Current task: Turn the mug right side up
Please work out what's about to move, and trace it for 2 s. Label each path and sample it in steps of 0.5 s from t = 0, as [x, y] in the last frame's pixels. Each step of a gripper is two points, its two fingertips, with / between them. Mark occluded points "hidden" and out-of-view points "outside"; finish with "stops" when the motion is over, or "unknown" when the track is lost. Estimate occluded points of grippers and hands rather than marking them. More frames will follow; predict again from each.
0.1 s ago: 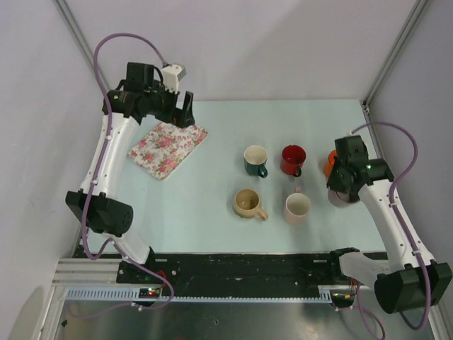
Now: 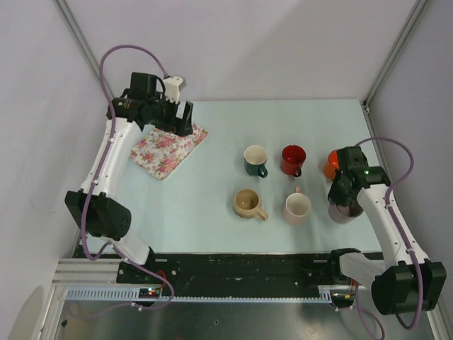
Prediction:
robot's left gripper: [171, 123]/[192, 131] [163, 123]/[185, 131] [160, 125]/[183, 133] [129, 158]/[155, 160] [131, 185]/[156, 183]
robot's right gripper: [333, 203]/[334, 203] [327, 212]/[327, 212] [315, 198]/[338, 208] [331, 169]/[357, 176] [337, 183]/[361, 195]

